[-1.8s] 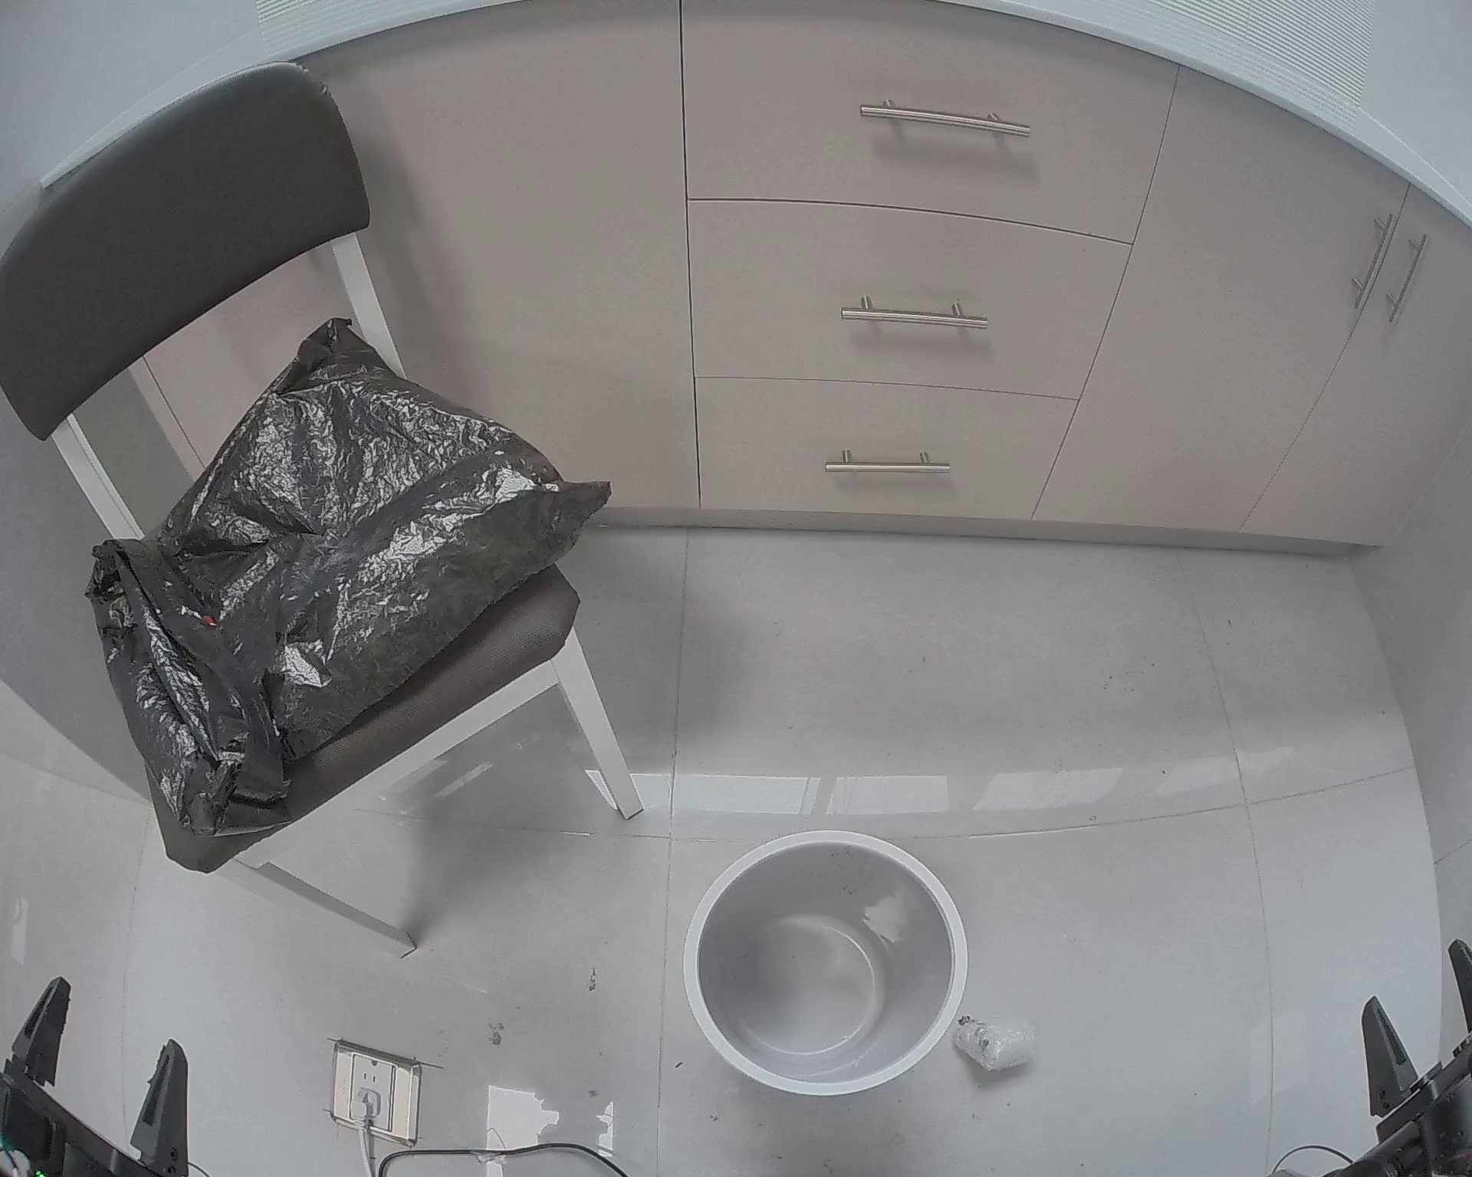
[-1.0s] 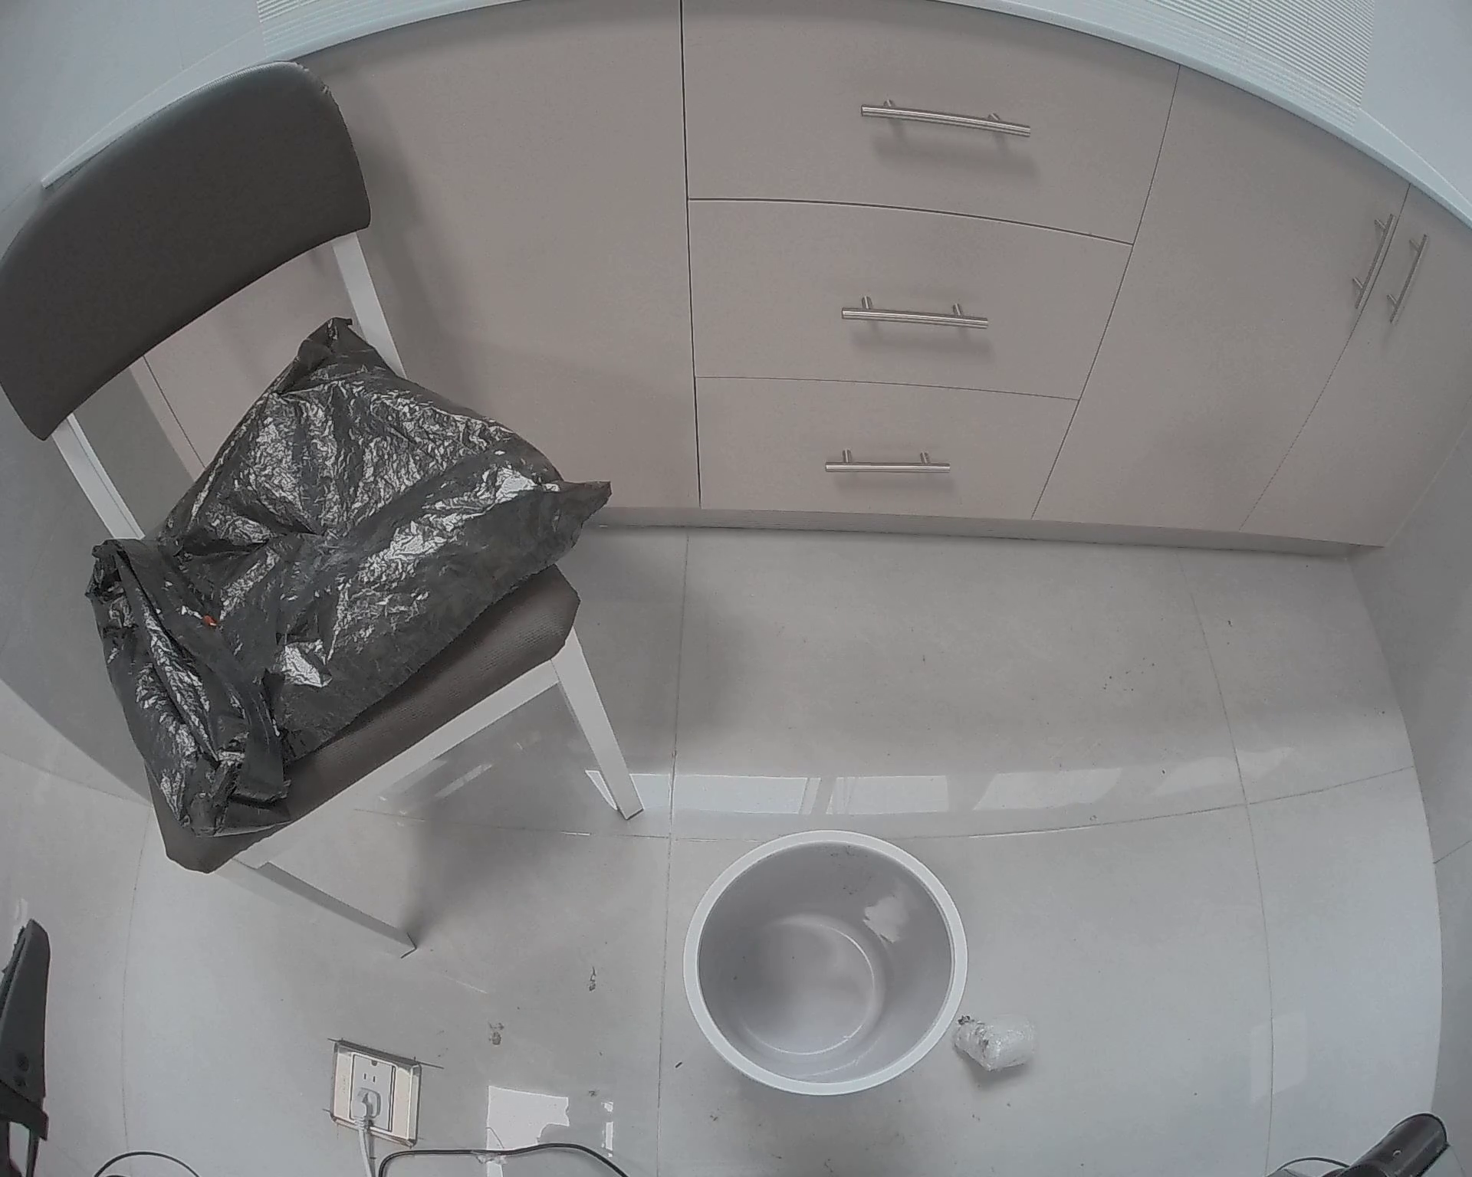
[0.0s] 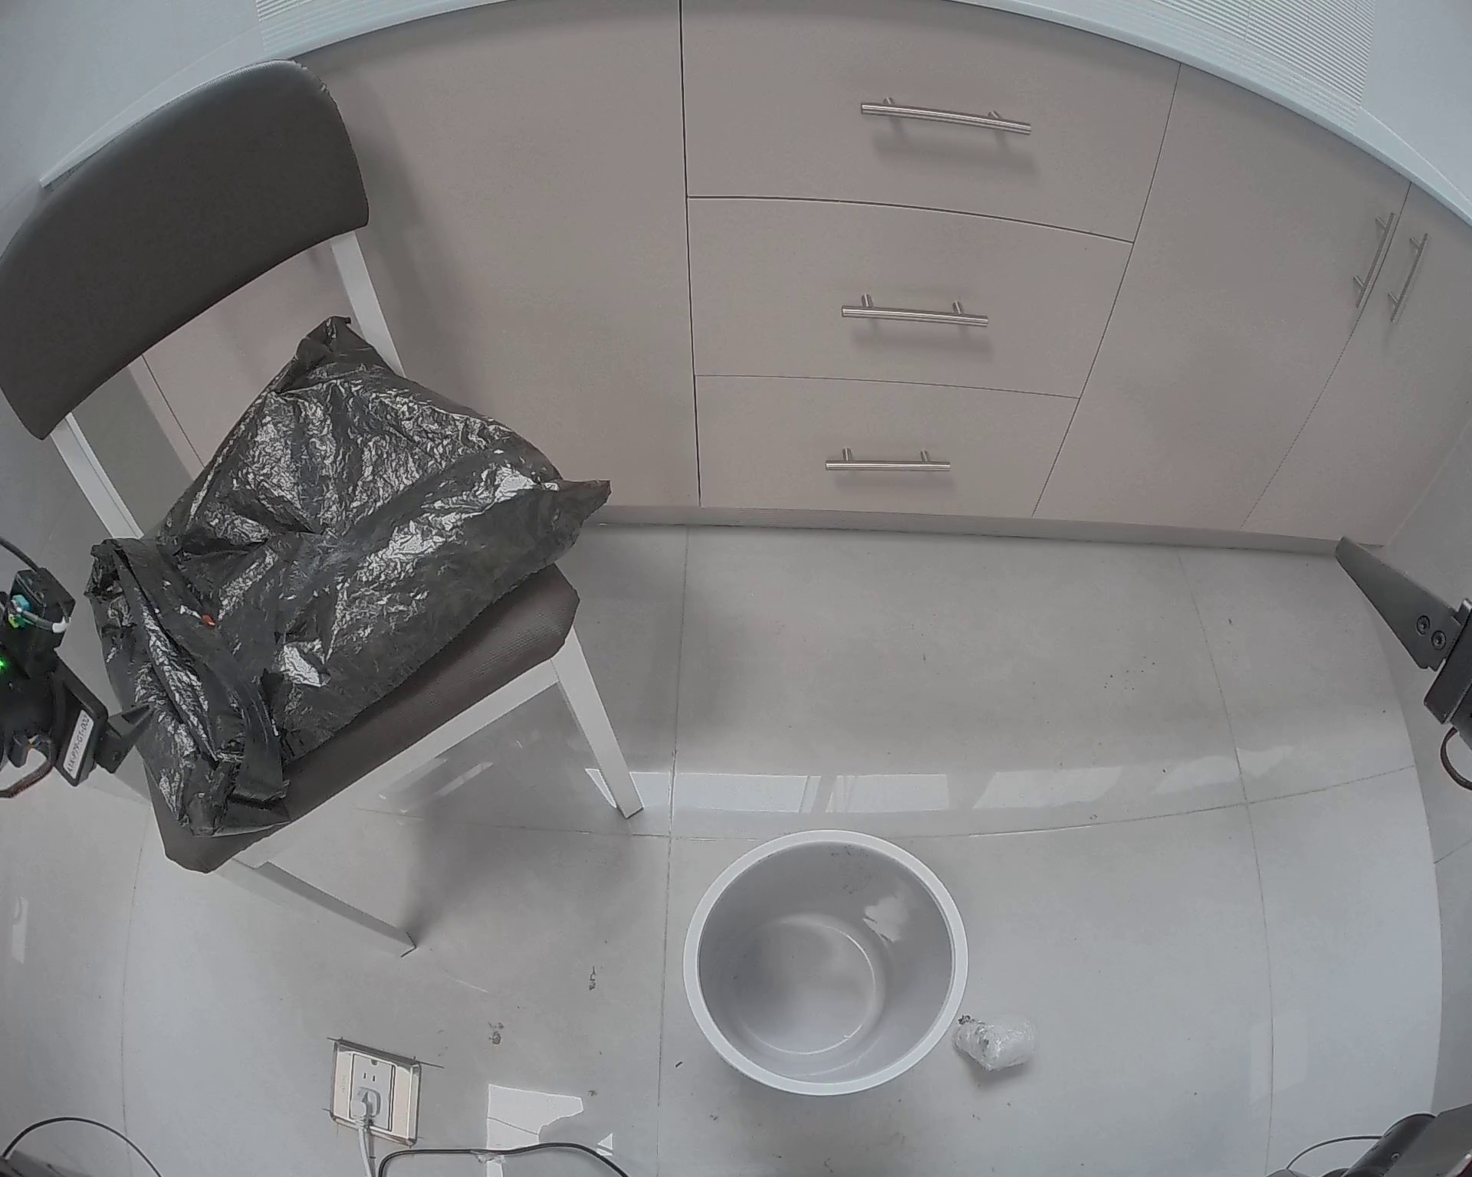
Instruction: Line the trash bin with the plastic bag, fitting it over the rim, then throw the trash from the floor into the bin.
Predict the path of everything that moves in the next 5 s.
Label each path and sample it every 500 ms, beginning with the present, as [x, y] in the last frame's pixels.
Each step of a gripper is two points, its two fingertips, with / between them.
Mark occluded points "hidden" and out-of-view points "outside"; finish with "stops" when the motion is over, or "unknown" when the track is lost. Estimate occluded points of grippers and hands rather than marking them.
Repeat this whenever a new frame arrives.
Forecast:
black plastic bag: [322, 570] [322, 570] [325, 570] [328, 571] [332, 573] [336, 576] [341, 577] [352, 572] [360, 568] [358, 557] [351, 543]
robot's left gripper: [56, 617]/[145, 709] [81, 602]/[129, 734] [136, 610]/[182, 737] [194, 604]/[237, 732] [215, 627]/[257, 760] [195, 637]/[239, 770] [215, 657]/[258, 793] [255, 634]/[296, 766] [296, 662]/[329, 772] [316, 717]/[318, 724] [311, 654]/[315, 659]
robot's right gripper: [1347, 547]/[1394, 575] [1349, 550]/[1395, 578] [1328, 574]/[1378, 599] [1319, 584]/[1370, 607] stops

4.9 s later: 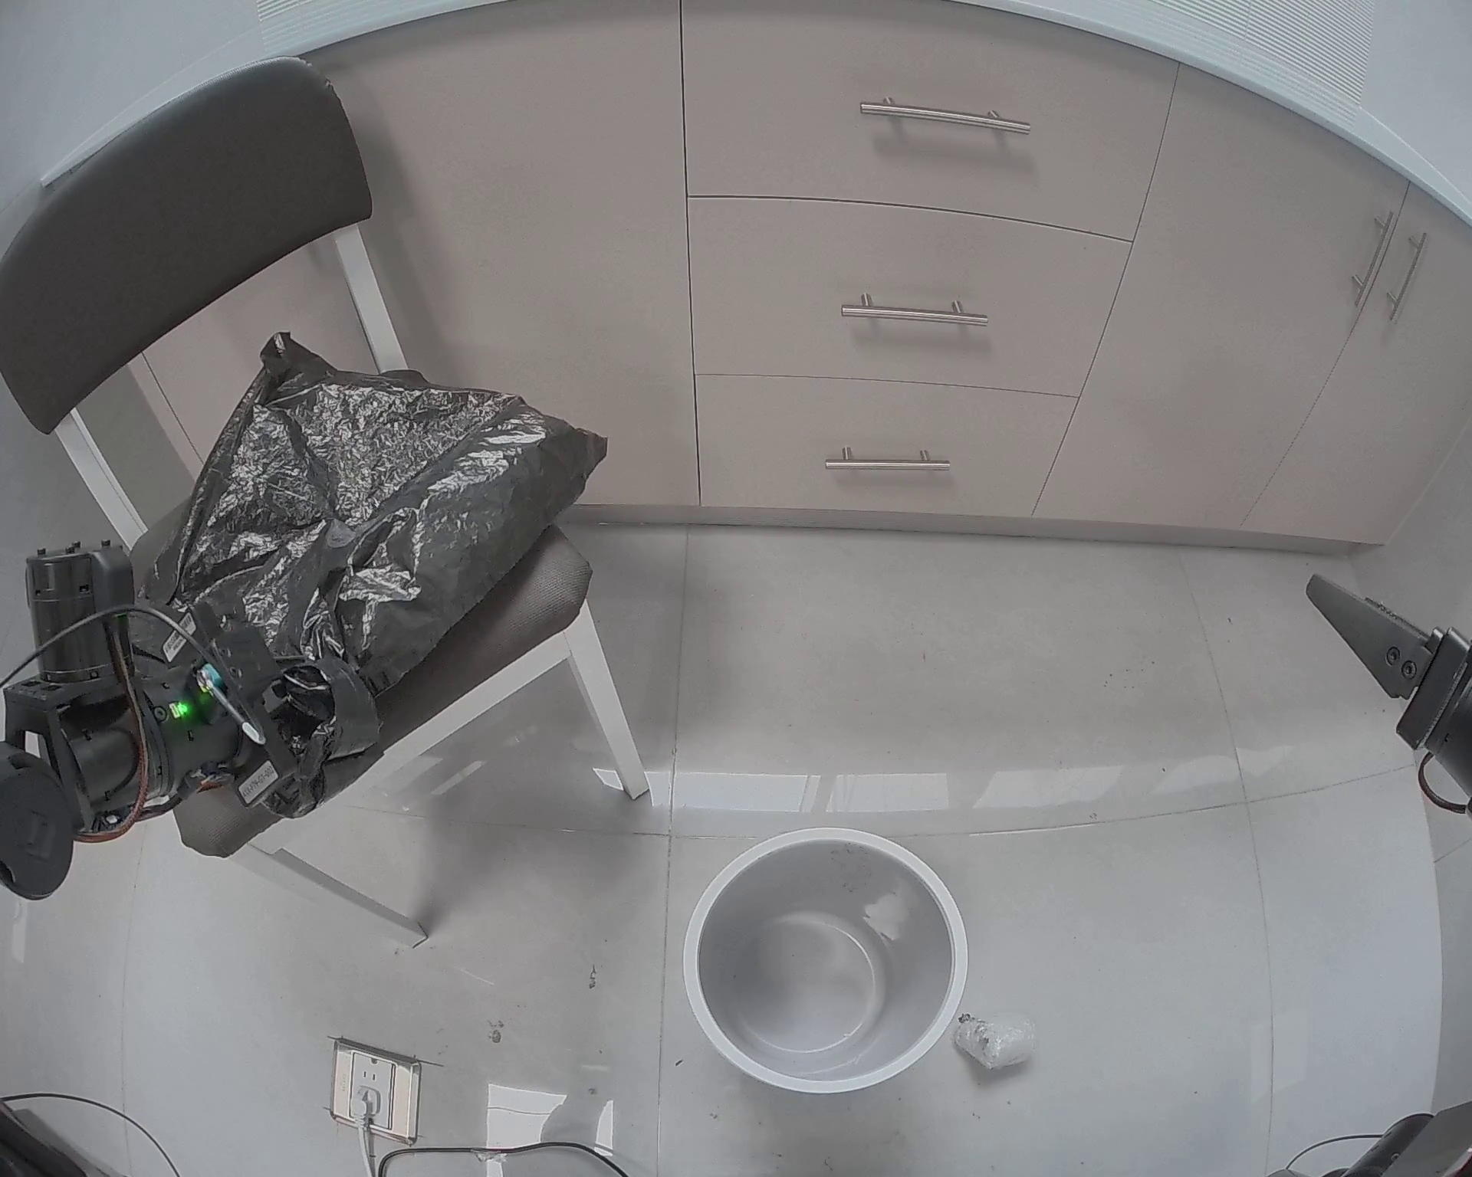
black plastic bag: [354, 547] [336, 526] [377, 514] [622, 531] [829, 568] [851, 555] [831, 560] [827, 562] [829, 560] [830, 559] [843, 581]
robot's left gripper: [309, 670]/[312, 675] [305, 563]/[309, 565] [310, 411]/[313, 405] [596, 256]/[598, 246] [869, 351]/[873, 339] [810, 324]/[813, 313] [803, 348]/[807, 338] [807, 352]/[810, 341] [808, 364]/[813, 354] [810, 367]/[814, 357] [817, 396]/[821, 386]
robot's right gripper: [1318, 584]/[1370, 606] [1317, 586]/[1369, 607] [1292, 605]/[1346, 619] [993, 688]/[1078, 669] [804, 828]/[915, 783] [815, 979]/[920, 873] [782, 1018]/[888, 903] [711, 965]/[840, 884] [720, 934]/[853, 865] [722, 871]/[863, 822] [800, 835]/[806, 833]

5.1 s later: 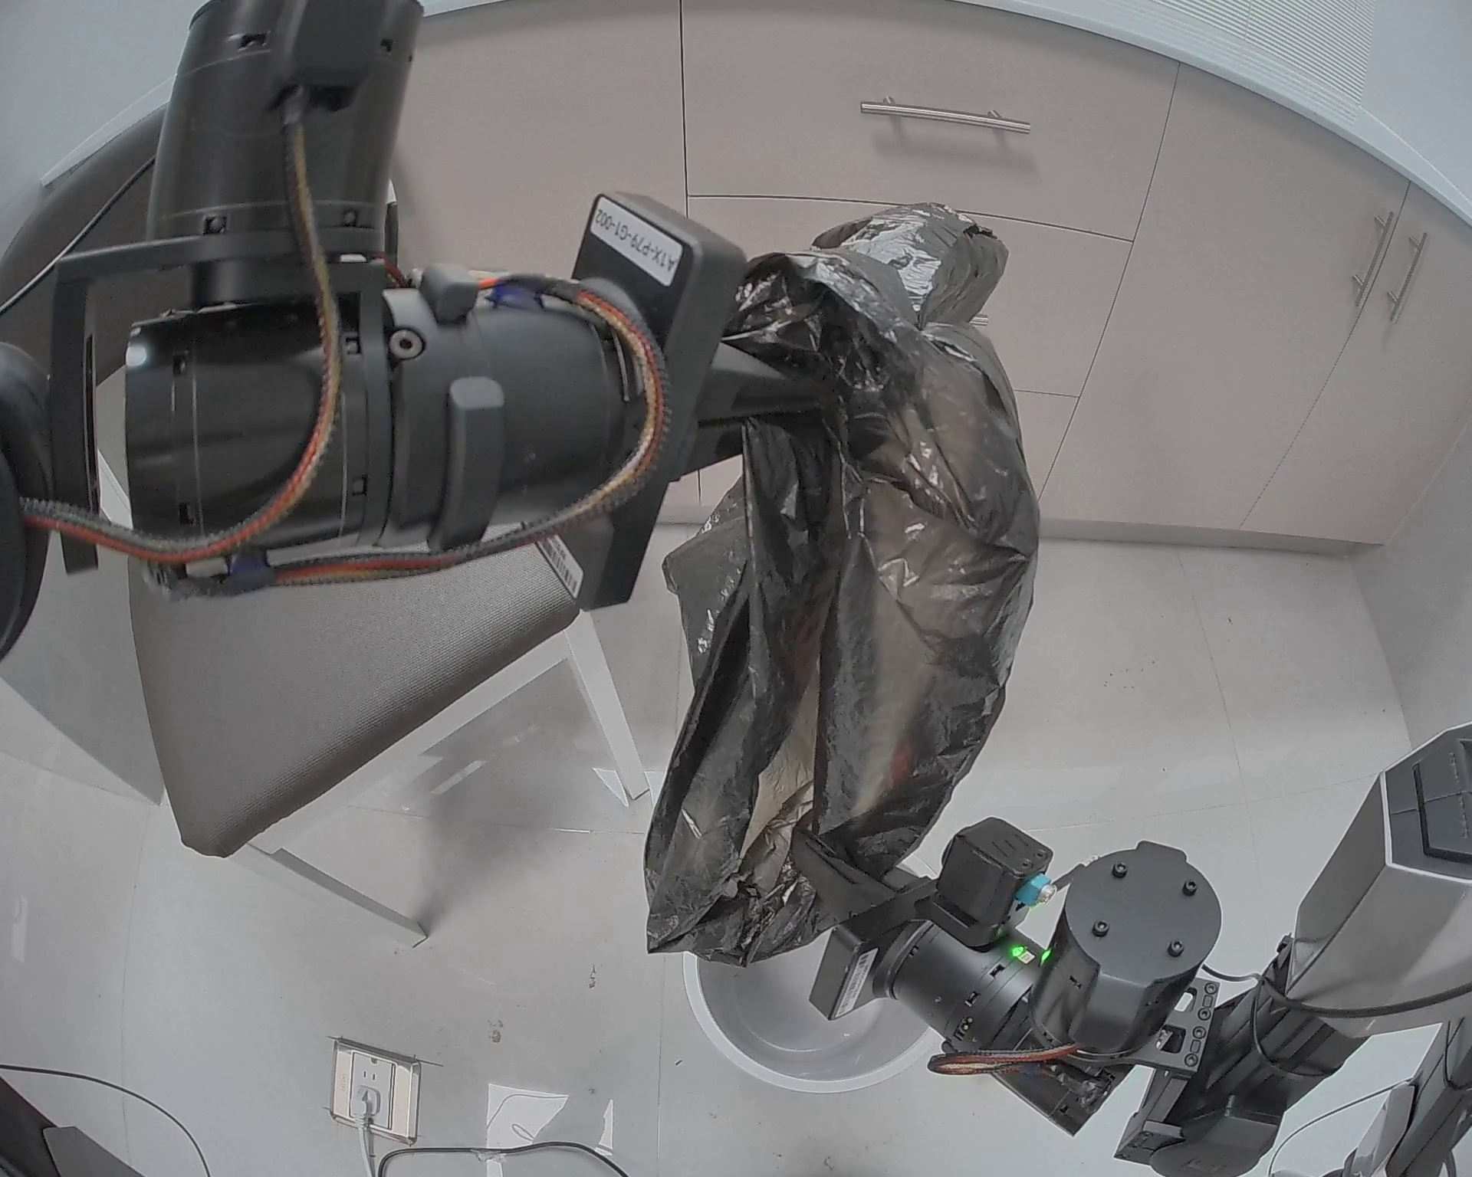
black plastic bag: [846, 586] [918, 713] [934, 793] [944, 833] [952, 858] [960, 888] [956, 927] [929, 961] [899, 971] [874, 969] [851, 972]
robot's left gripper: [821, 411]/[825, 401] [885, 622]/[891, 614] [907, 747]/[913, 742] [884, 771]/[890, 765] [879, 815]/[885, 809] [879, 875]/[886, 870] [878, 898]/[885, 893] [851, 947]/[858, 943] [828, 972]/[834, 968] [796, 975]/[801, 972] [770, 995]/[775, 992]
robot's right gripper: [807, 838]/[813, 836] [909, 935]/[915, 932] [929, 1028]/[934, 1026] [933, 1013]/[938, 1010] [979, 1024]/[984, 1021] [991, 1093]/[995, 1088] [994, 1094]/[999, 1089] [968, 1122]/[972, 1118] [944, 1106]/[949, 1103] [937, 1067]/[941, 1065] [933, 1084]/[937, 1082]

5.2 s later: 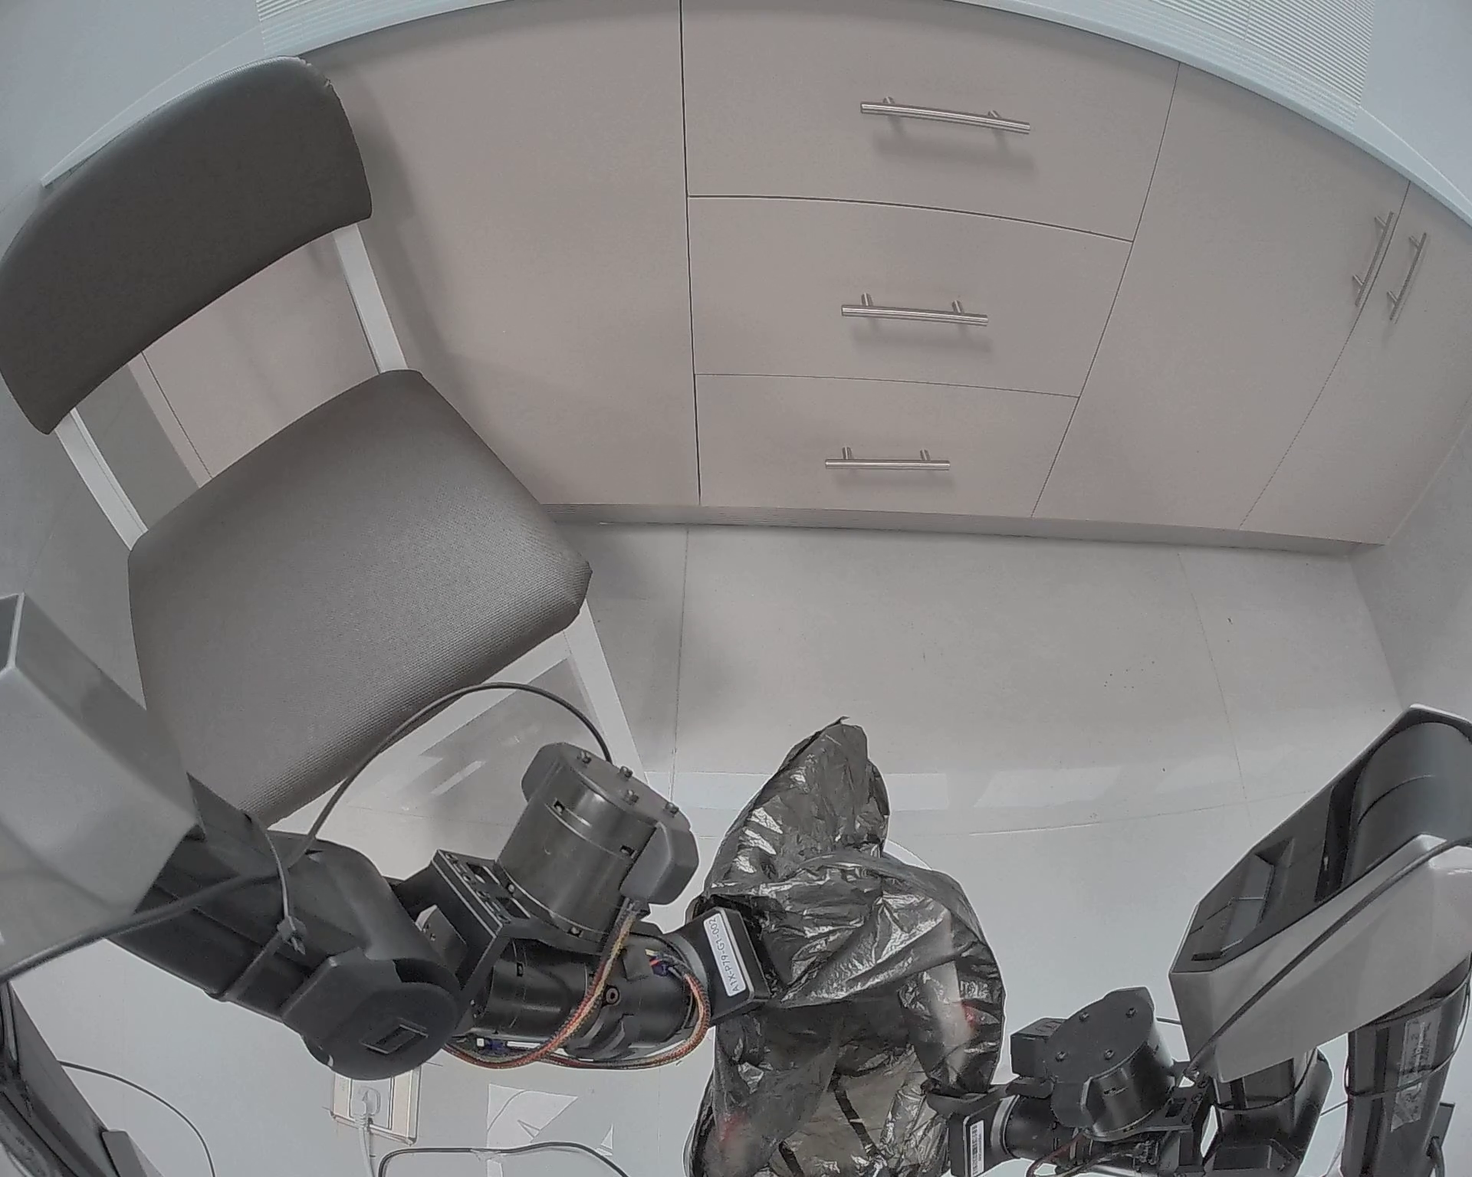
black plastic bag: [844, 975] [829, 986] [813, 987] [798, 986] [791, 986] [791, 986] [791, 987] [790, 990] stops
robot's left gripper: [757, 1001]/[762, 999] [729, 1014]/[734, 1012] [701, 1013]/[706, 1012] [705, 1026]/[710, 1025] stops
robot's right gripper: [938, 1094]/[942, 1091] [951, 1094]/[955, 1092] [975, 1077]/[979, 1076] [930, 1095]/[1027, 1056] [937, 925]/[1041, 905] [887, 683]/[992, 688] [897, 670]/[902, 670] [880, 704]/[884, 704] [873, 778]/[877, 777] [854, 819]/[858, 818] [849, 880]/[853, 879]

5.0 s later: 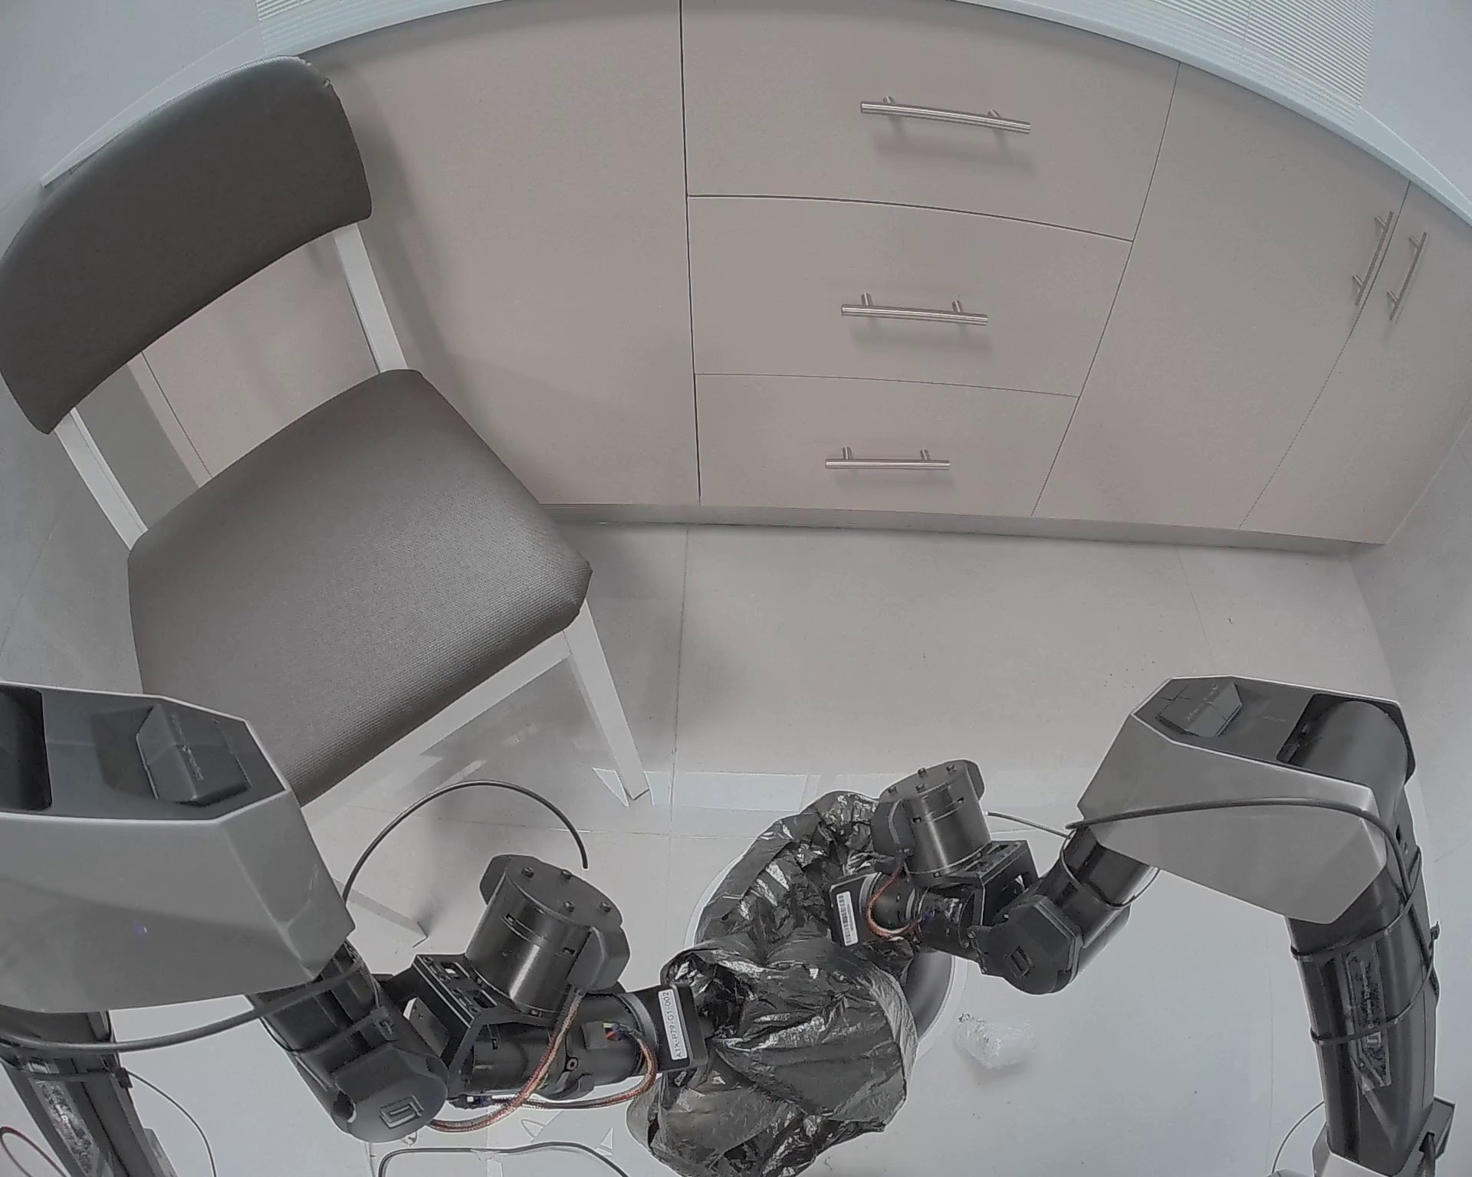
robot's right gripper: [849, 880]/[853, 879] [861, 891]/[865, 890] [861, 782]/[866, 781] [823, 703]/[827, 702] [830, 741]/[834, 740] [856, 806]/[860, 806] [871, 862]/[876, 861] [856, 881]/[860, 879] [855, 885]/[859, 884] [863, 870]/[867, 869] [879, 874]/[883, 873]

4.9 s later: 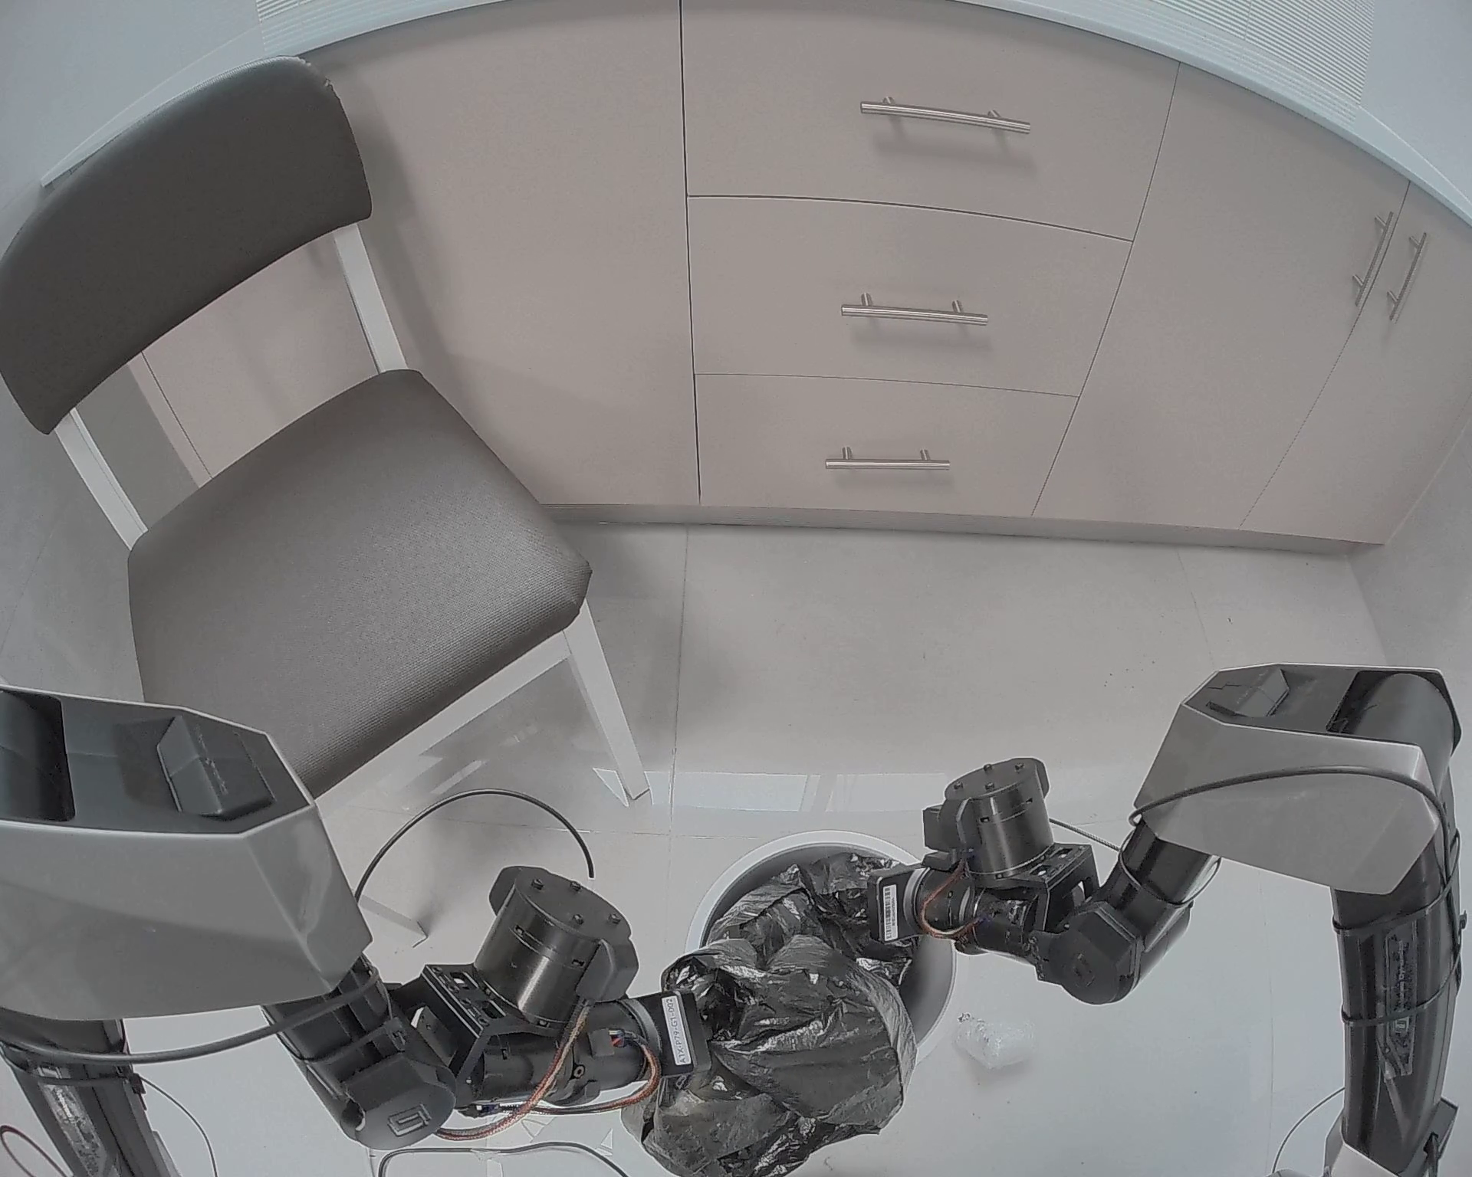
black plastic bag: [780, 1021] [780, 1023] [780, 1021] [782, 1018] [782, 1018] [777, 1016] [775, 1016] [798, 1007] [833, 1002] [829, 996] [828, 984]
robot's left gripper: [704, 1033]/[708, 1033] [704, 1035]/[709, 1034] [703, 1036]/[708, 1036] [704, 1033]/[709, 1033] [704, 1035]/[708, 1034] [703, 1035]/[707, 1035] [692, 991]/[696, 990] [723, 964]/[727, 964] [763, 944]/[767, 943] [721, 937]/[726, 937] [714, 910]/[718, 910]
robot's right gripper: [880, 875]/[885, 874] [871, 885]/[875, 884] [901, 872]/[905, 871] [931, 991]/[936, 988] [896, 1105]/[994, 1039] [856, 1052]/[961, 991] [878, 1026]/[985, 964] [921, 988]/[1030, 926] [969, 961]/[1074, 900] [980, 931]/[1085, 878] [974, 905]/[1081, 862]

